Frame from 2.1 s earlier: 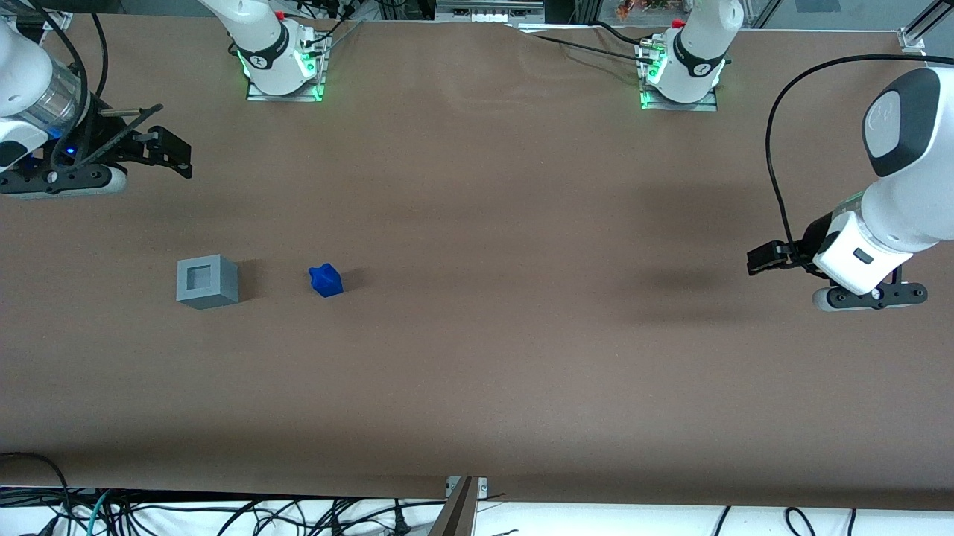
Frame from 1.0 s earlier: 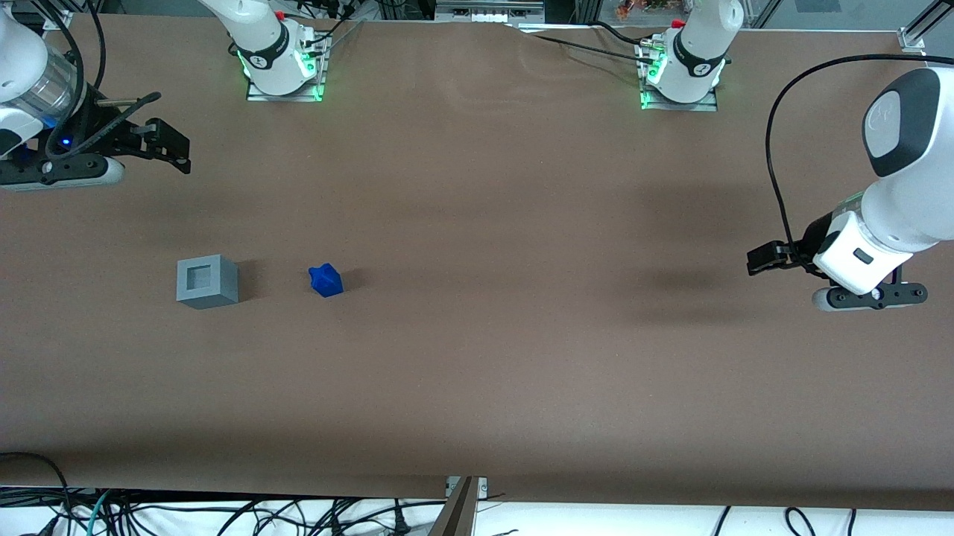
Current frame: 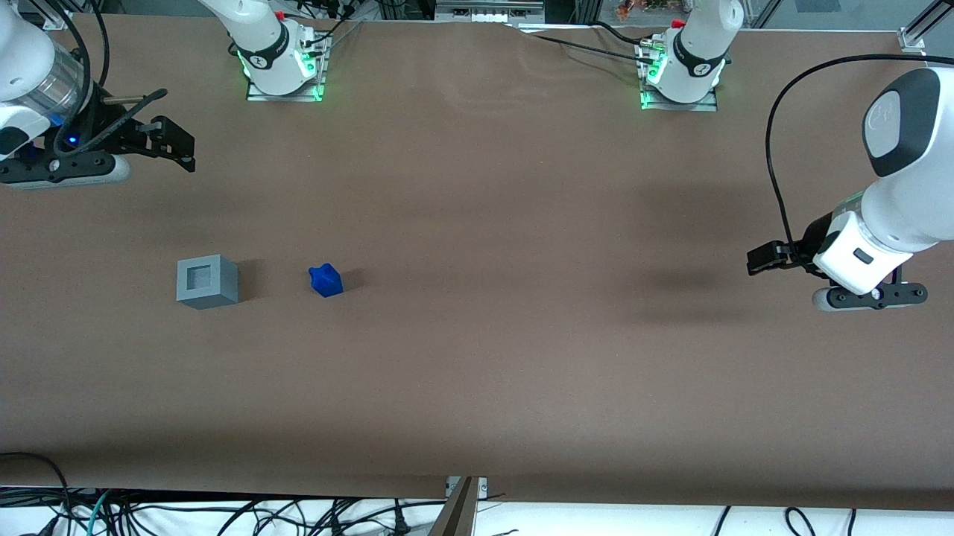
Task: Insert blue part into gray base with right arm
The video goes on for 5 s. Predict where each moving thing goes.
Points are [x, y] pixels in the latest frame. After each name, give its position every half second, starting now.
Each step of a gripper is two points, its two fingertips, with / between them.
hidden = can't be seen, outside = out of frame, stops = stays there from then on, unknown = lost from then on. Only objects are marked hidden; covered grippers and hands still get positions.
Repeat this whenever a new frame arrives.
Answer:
blue part: [326, 280] [326, 280] [326, 280] [326, 280] [326, 280] [326, 280] [326, 280] [326, 280] [326, 280] [324, 281] [273, 274]
gripper: [131, 173]/[191, 167] [132, 173]/[192, 167] [164, 179]/[221, 173] [239, 207]/[290, 204] [267, 230]/[313, 227] [287, 259]/[331, 251] [304, 275]/[344, 262] [303, 284]/[342, 272] [310, 284]/[341, 274] [316, 283]/[336, 277] [276, 283]/[298, 279]

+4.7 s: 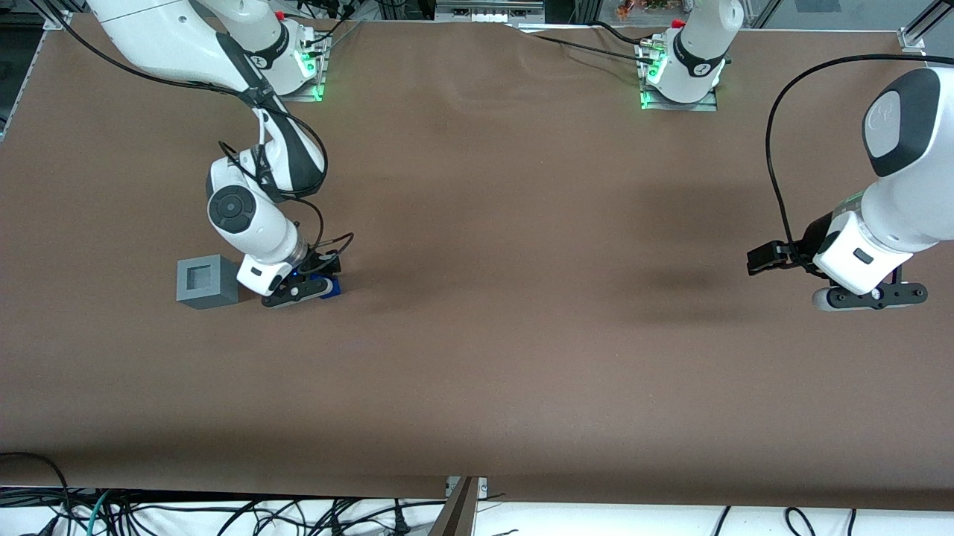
blue part: [324, 281] [248, 271] [190, 265] [181, 269] [181, 271] [183, 274] stops
gripper: [312, 285]/[333, 278] [244, 274]/[268, 269] [163, 259]/[189, 253] [164, 266]/[188, 260] [164, 274]/[188, 269] [168, 274]/[192, 269] [173, 275]/[197, 270] [178, 278]/[201, 274] [174, 281]/[205, 275] [162, 281]/[206, 274] [140, 229]/[191, 221]

